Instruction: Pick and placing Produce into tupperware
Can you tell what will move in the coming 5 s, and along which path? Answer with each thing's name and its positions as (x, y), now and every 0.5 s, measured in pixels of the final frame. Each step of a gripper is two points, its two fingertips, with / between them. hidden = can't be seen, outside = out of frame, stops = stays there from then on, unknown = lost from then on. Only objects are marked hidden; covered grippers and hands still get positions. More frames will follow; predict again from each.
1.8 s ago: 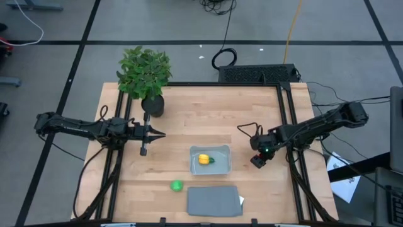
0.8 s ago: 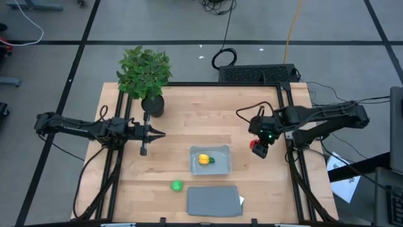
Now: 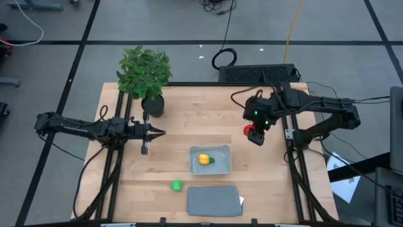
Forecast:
red tomato: (249, 131) (240, 125) (231, 120) (224, 121) (220, 129) (217, 144) (215, 152) hidden hidden hidden (216, 160)
robot's right gripper: (248, 137)/(251, 130) (245, 129)/(246, 122) (233, 126)/(233, 119) (225, 126)/(224, 118) (218, 134)/(217, 127) (217, 148)/(214, 141) (218, 156)/(213, 150) (216, 161)/(210, 156) (215, 162)/(210, 156) (218, 163)/(213, 157) (218, 164)/(213, 157)

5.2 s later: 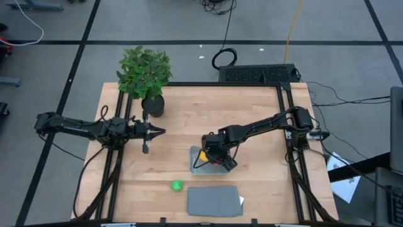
robot's right gripper: (218, 164)/(213, 156) (220, 166)/(214, 158) (221, 163)/(214, 154) (215, 158)/(210, 150) (211, 151)/(211, 151) (214, 122)/(214, 122) (243, 104)/(243, 104) (256, 110)/(256, 110) (249, 115)/(249, 115) stops

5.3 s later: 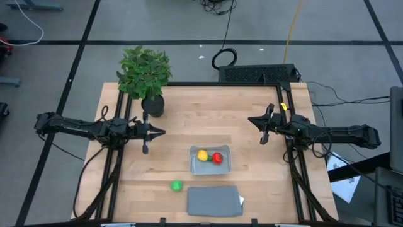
robot's left gripper: (166, 131)/(166, 133) (164, 140)/(164, 142) (167, 146)/(166, 147) (173, 165)/(173, 166) (176, 180)/(175, 181) (179, 178)/(175, 185) (180, 177)/(173, 191) (181, 177)/(175, 190) stops

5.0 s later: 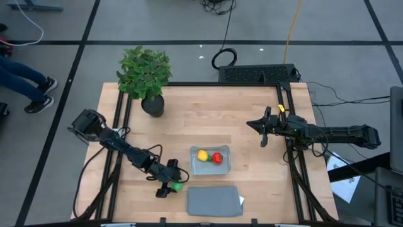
green lime: (177, 185) (177, 185) (176, 182) (174, 171) (177, 156) (181, 148) (192, 144) (210, 146) (208, 155) (208, 161) (208, 161)
robot's left gripper: (181, 180)/(176, 193) (181, 181)/(177, 192) (181, 182)/(177, 192) (180, 171)/(175, 181) (183, 149)/(180, 161) (187, 143)/(185, 155) (197, 138)/(195, 150) (214, 142)/(213, 153) (214, 156)/(211, 165) stops

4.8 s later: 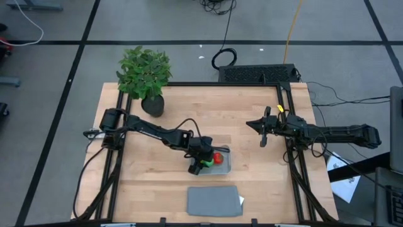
robot's left gripper: (212, 157)/(208, 167) (212, 158)/(209, 167) (212, 159)/(207, 170) (213, 155)/(208, 167) (209, 156)/(209, 158) (203, 140)/(203, 140) (186, 127)/(186, 127) (167, 115)/(167, 115) (162, 124)/(162, 124) (158, 133)/(158, 133) (160, 135)/(160, 135)
robot's right gripper: (246, 122)/(246, 122) (246, 122)/(246, 122) (246, 122)/(246, 122) (246, 122)/(246, 122) (246, 122)/(246, 122) (247, 121)/(247, 121) (250, 120)/(250, 120) (252, 120)/(252, 120) stops

